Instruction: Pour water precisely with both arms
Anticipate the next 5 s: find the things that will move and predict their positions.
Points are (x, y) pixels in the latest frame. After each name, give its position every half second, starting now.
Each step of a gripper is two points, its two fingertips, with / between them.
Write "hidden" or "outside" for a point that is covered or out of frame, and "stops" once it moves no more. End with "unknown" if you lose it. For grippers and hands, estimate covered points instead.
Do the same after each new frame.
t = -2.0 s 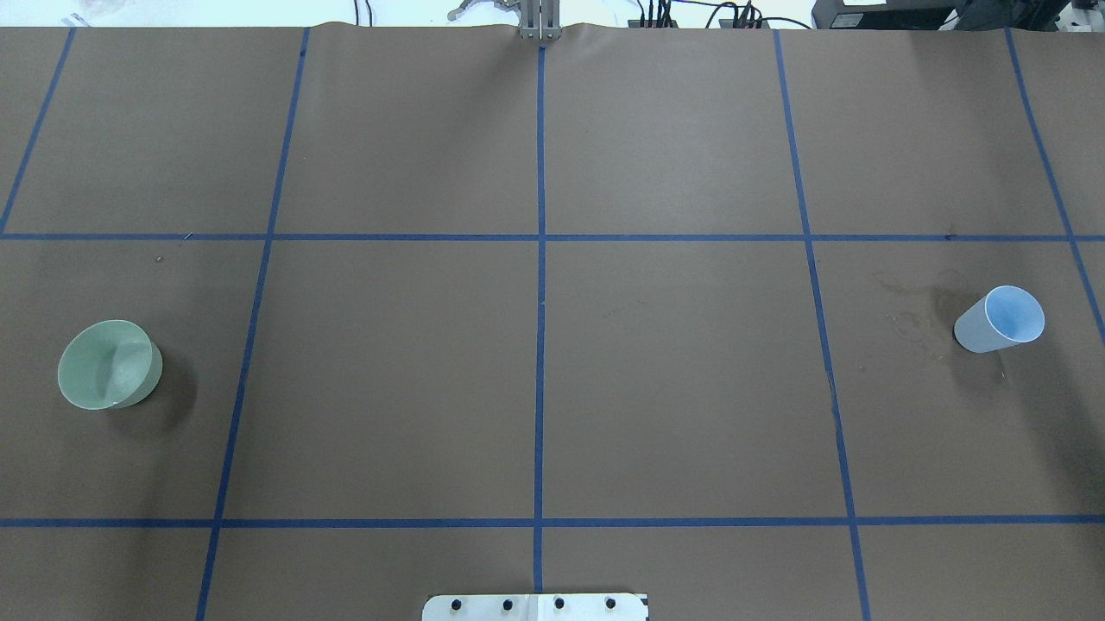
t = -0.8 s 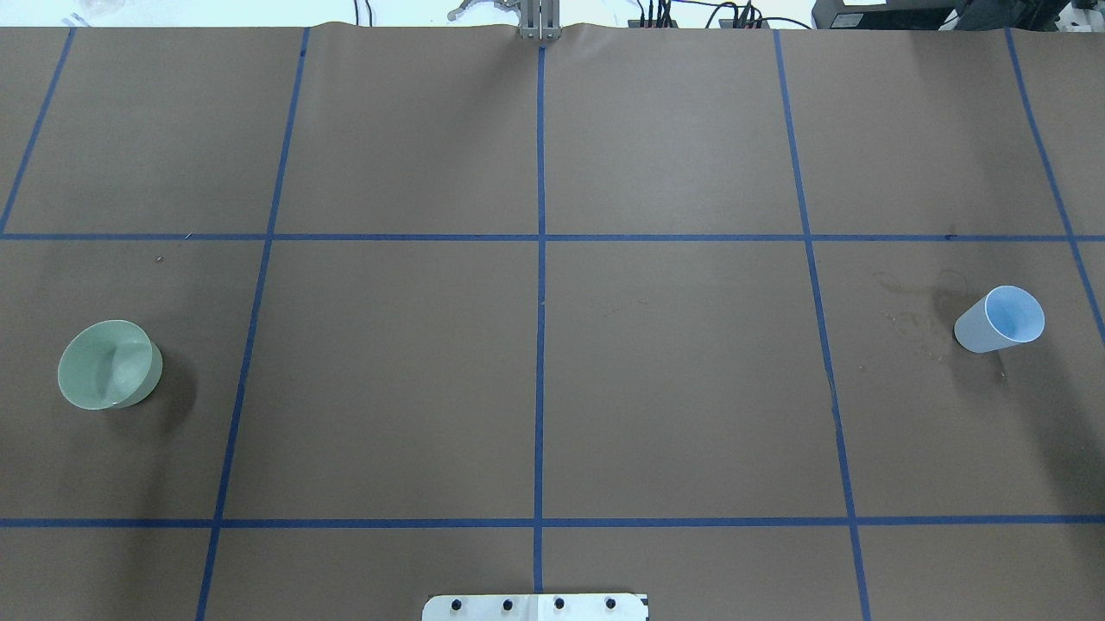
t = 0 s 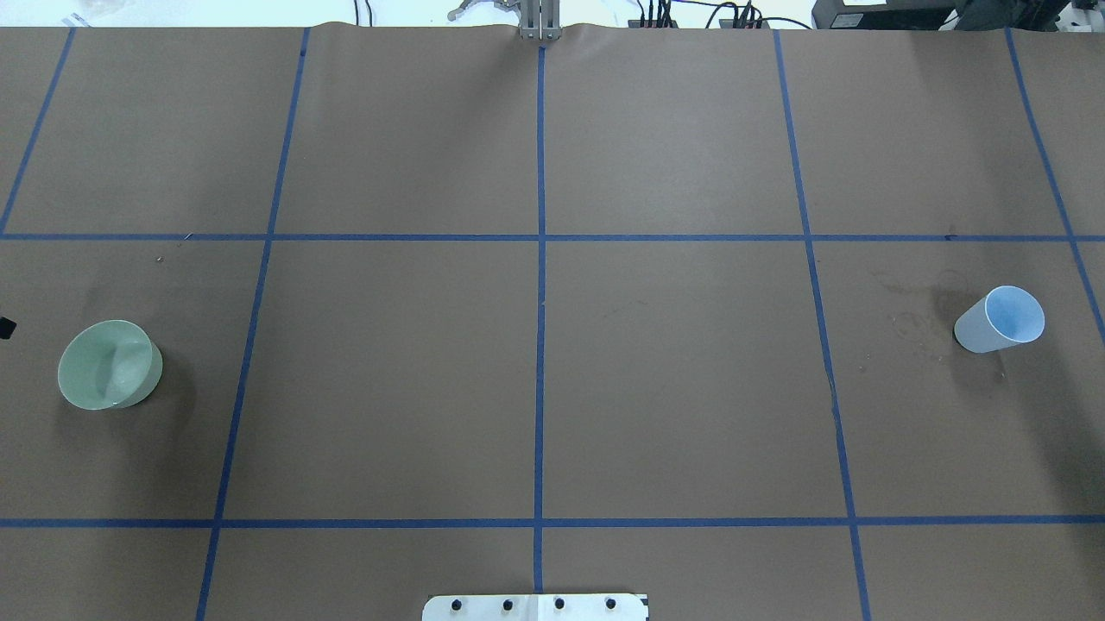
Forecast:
pale green bowl: (109, 364) (109, 364) (109, 364) (190, 335) (289, 300) (388, 269) (486, 263) (538, 264) (539, 271) (541, 278) (542, 281)
robot's left gripper: outside/(6, 331) (7, 343)/(61, 353) (42, 349)/(90, 358) (72, 353)/(85, 355) (154, 299)/(155, 299) (358, 278)/(359, 278) (485, 261)/(486, 261) (500, 285)/(501, 284) (496, 284)/(508, 281) (472, 261)/(525, 248) (398, 265)/(463, 247)
robot's right gripper: outside outside outside outside outside outside outside outside outside outside (1103, 318)/outside

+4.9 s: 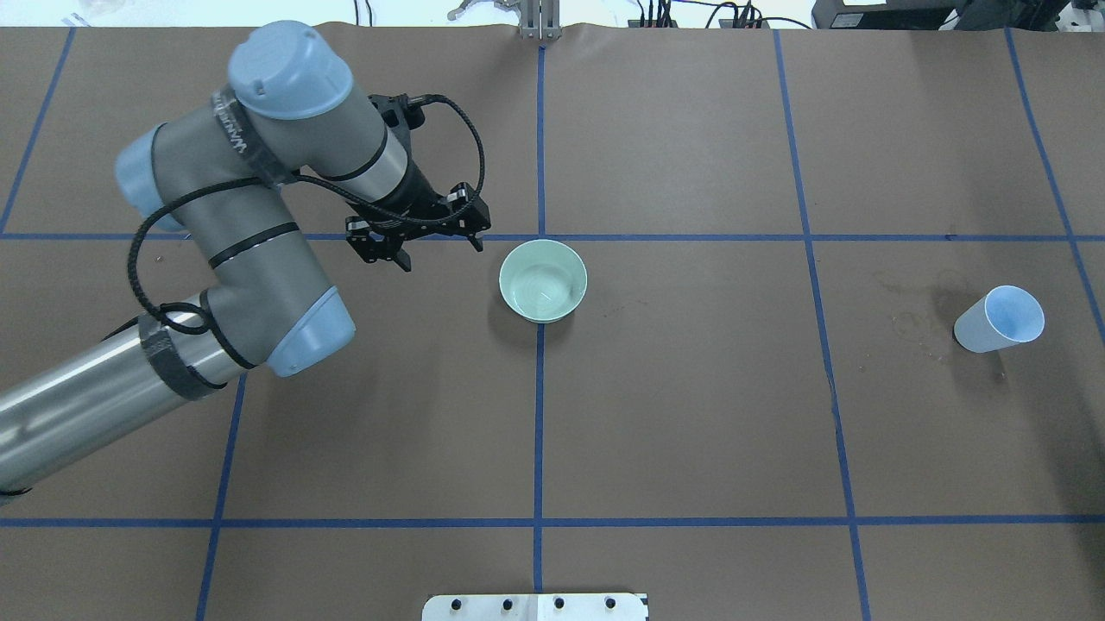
light blue cup: (1000, 319) (1000, 319) (999, 319) (997, 318) (994, 316) (992, 316) (993, 316) (993, 314) (993, 314) (991, 313) (979, 306)
robot's left gripper: (414, 262)/(479, 245) (374, 263)/(440, 244) (369, 262)/(434, 243) (367, 262)/(432, 243) (358, 267)/(424, 248) stops
robot's right gripper: outside (1034, 351)/(1074, 321) (1035, 359)/(1076, 328) (1008, 368)/(1049, 335) (970, 358)/(1011, 325) (959, 350)/(999, 318) (969, 345)/(1007, 313) (968, 336)/(1007, 303) (968, 331)/(1007, 300) (968, 329)/(1006, 299) (957, 316)/(988, 292)

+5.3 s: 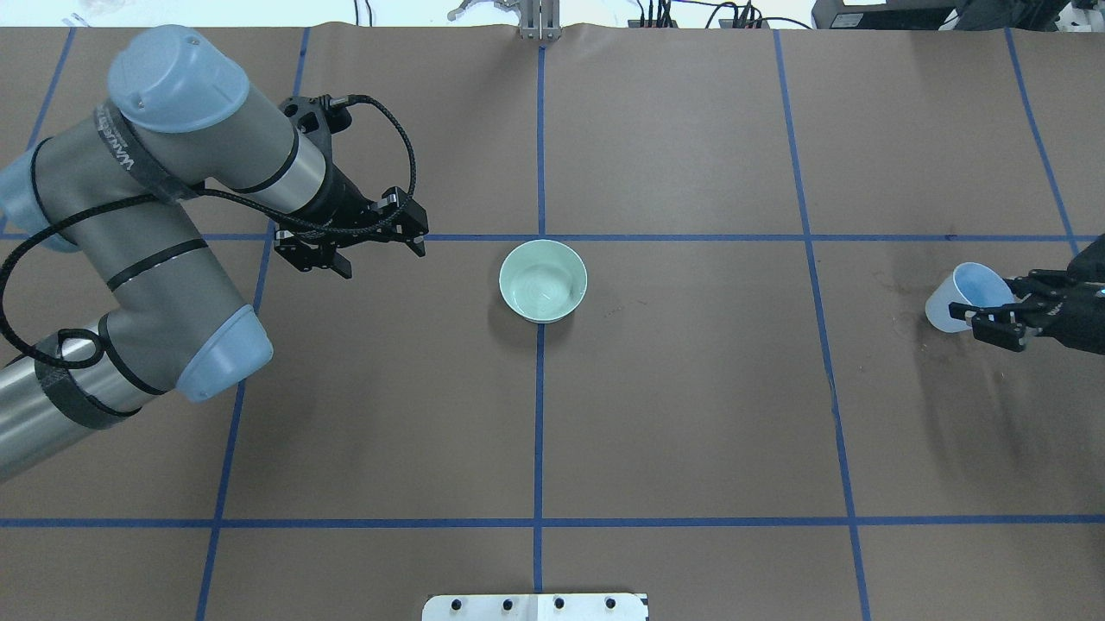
light blue cup: (969, 298) (814, 243) (685, 221) hidden hidden (605, 258) (595, 266) (592, 259) (591, 254) hidden hidden
robot's left gripper: (348, 267)/(414, 247) (285, 237)/(352, 220) (223, 217)/(289, 206) (210, 215)/(275, 205) (207, 215)/(272, 206) (204, 222)/(268, 211) (195, 231)/(259, 220) stops
robot's right gripper: (911, 279)/(941, 256) (790, 217)/(826, 195) (658, 235)/(694, 204) (605, 273)/(633, 233) (590, 274)/(606, 229) (590, 289)/(596, 243) (579, 289)/(578, 243) (577, 282)/(574, 236) (581, 279)/(577, 234) (575, 273)/(570, 228) (568, 279)/(581, 236)

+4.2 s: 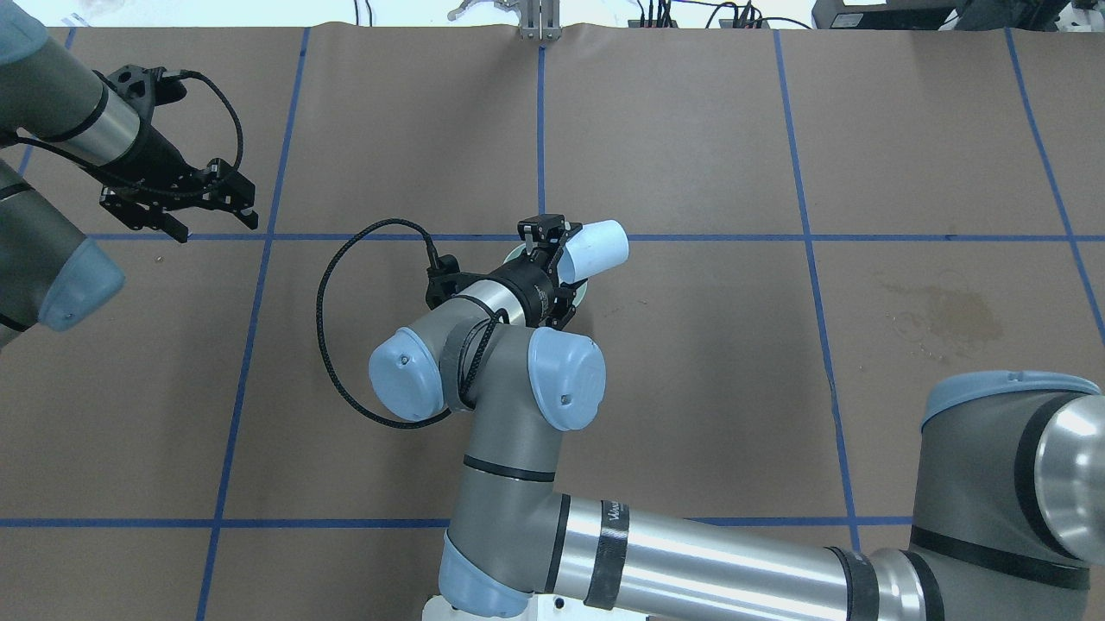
light blue cup: (591, 252) hidden hidden hidden hidden (918, 247) (960, 272) (994, 278) (997, 286) (986, 299) (987, 306)
robot's left gripper: (189, 235)/(253, 224) (189, 233)/(253, 221) (194, 225)/(258, 214) (199, 222)/(264, 209) stops
robot's right gripper: (580, 276)/(575, 231) (568, 273)/(570, 228) (587, 278)/(611, 239) (690, 262)/(733, 231) (793, 239)/(842, 214) (895, 254)/(945, 239) (943, 277)/(987, 273) (981, 278)/(1025, 277) (972, 288)/(1015, 286) (960, 299)/(1006, 296) (958, 306)/(1010, 305)

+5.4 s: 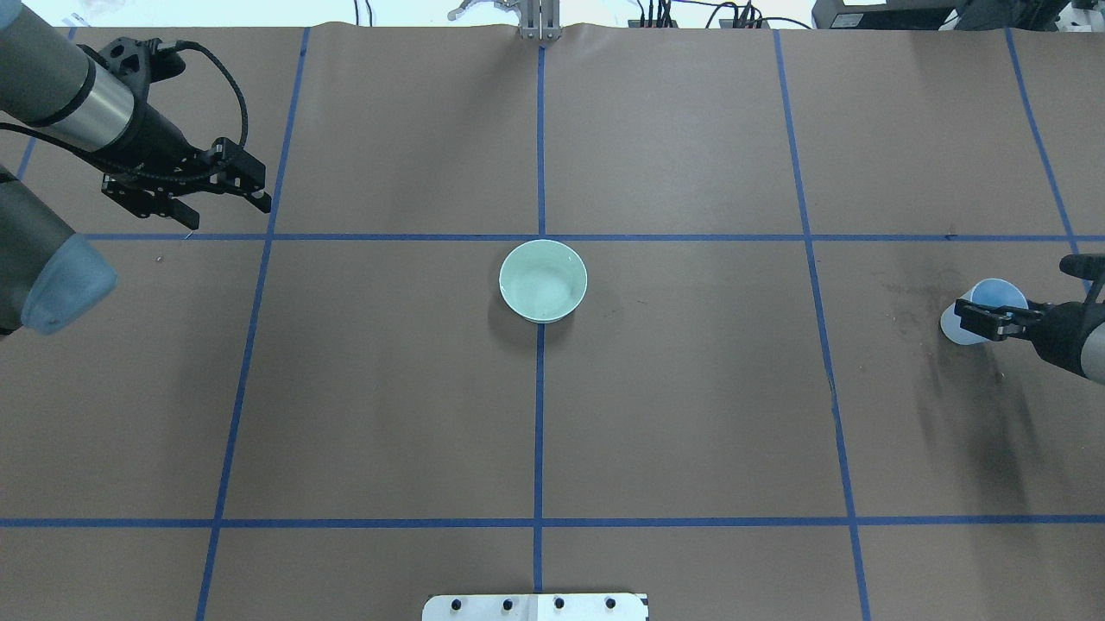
pale green bowl: (542, 281) (542, 281) (542, 281) (542, 281) (542, 281) (542, 281) (542, 281) (510, 276) (456, 273) (320, 295) (194, 305)
robot's left gripper: (199, 222)/(266, 208) (199, 222)/(265, 208) (204, 225)/(271, 210) (277, 241)/(343, 224) (409, 261)/(472, 243) (450, 287)/(509, 273) (474, 302)/(517, 292) (499, 295)/(500, 294) (410, 283)/(412, 283) (233, 301)/(235, 302) (104, 301)/(106, 301)
robot's right gripper: (954, 309)/(1012, 307) (954, 308)/(1014, 306) (966, 311)/(1028, 308) (1001, 289)/(1061, 287) (1058, 220)/outside outside outside stops

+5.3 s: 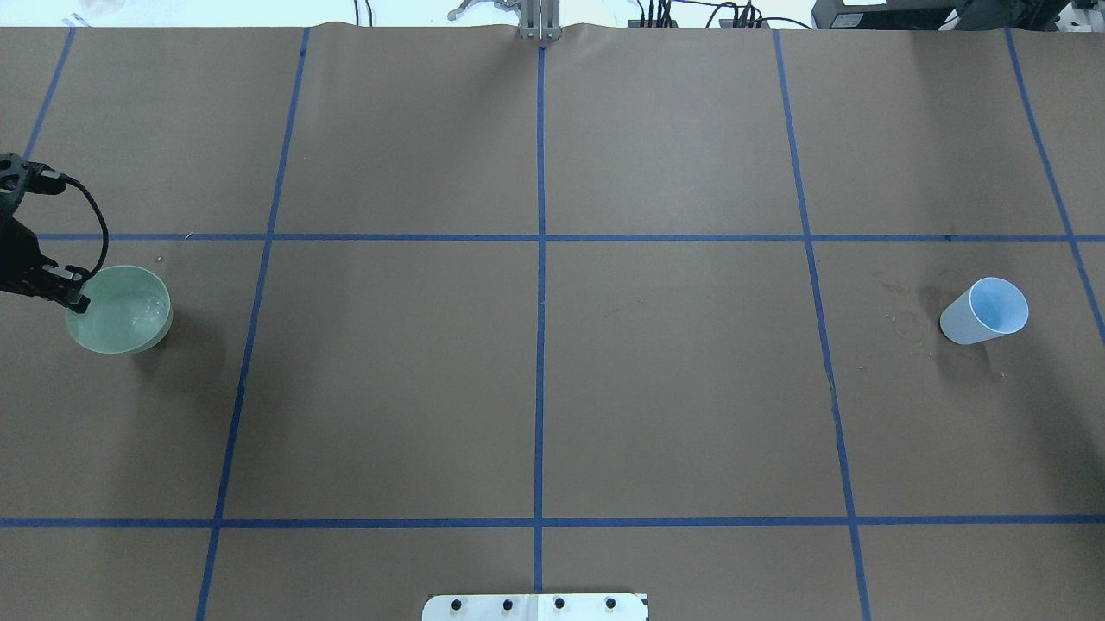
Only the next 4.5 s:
pale green bowl: (119, 309) (94, 315) (86, 323) stops
robot's left gripper: (75, 307)/(77, 307) (50, 312)/(51, 313) outside/(17, 267) outside outside outside outside outside outside outside

